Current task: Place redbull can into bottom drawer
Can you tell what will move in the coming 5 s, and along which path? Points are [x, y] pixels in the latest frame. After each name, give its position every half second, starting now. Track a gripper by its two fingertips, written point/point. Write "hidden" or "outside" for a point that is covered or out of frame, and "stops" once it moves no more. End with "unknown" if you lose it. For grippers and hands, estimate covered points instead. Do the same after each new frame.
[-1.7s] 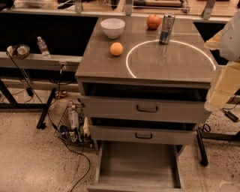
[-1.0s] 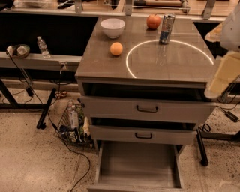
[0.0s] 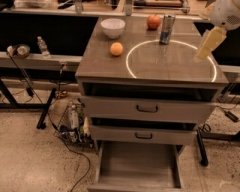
redbull can: [167, 29] [167, 29] [167, 29] [167, 29] [167, 29] [167, 29] [166, 29] [165, 29] [163, 30] [173, 37] [184, 45]
robot gripper: [196, 60]/[200, 15] [188, 57]/[199, 15] [181, 54]/[197, 16] [171, 50]/[193, 17] [160, 45]/[182, 18] [157, 39]/[175, 19] [158, 34]/[169, 22] [158, 31]/[165, 24] [157, 32]/[163, 25] [167, 40]/[173, 31] [178, 48]/[184, 37]

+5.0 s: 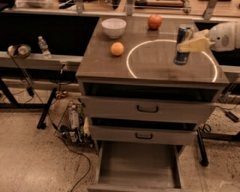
redbull can: [184, 45] [193, 55] [203, 65] [208, 78] [202, 97] [197, 115] [194, 128] [194, 139] [192, 144] [188, 150] [179, 158]
robot gripper: [178, 48]/[184, 37] [187, 58]/[194, 46] [197, 68]/[205, 56] [201, 81]/[210, 69] [196, 100]/[204, 88] [191, 120]/[198, 108] [188, 133]/[195, 121] [188, 144]/[195, 131] [187, 149]/[193, 137] [183, 154]/[189, 143] [175, 162]/[180, 152]

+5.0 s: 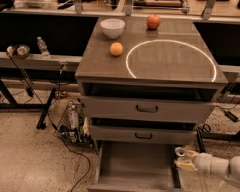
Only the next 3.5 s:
redbull can: [179, 158] [171, 161] [164, 162] [158, 163] [155, 164] [155, 167] stops
robot gripper: [175, 162]/[180, 152] [167, 165]/[172, 155] [160, 167]/[164, 156] [154, 168]/[158, 157] [151, 169]/[155, 159] [151, 176]/[157, 157] [158, 181]/[167, 156] [170, 181]/[184, 154]

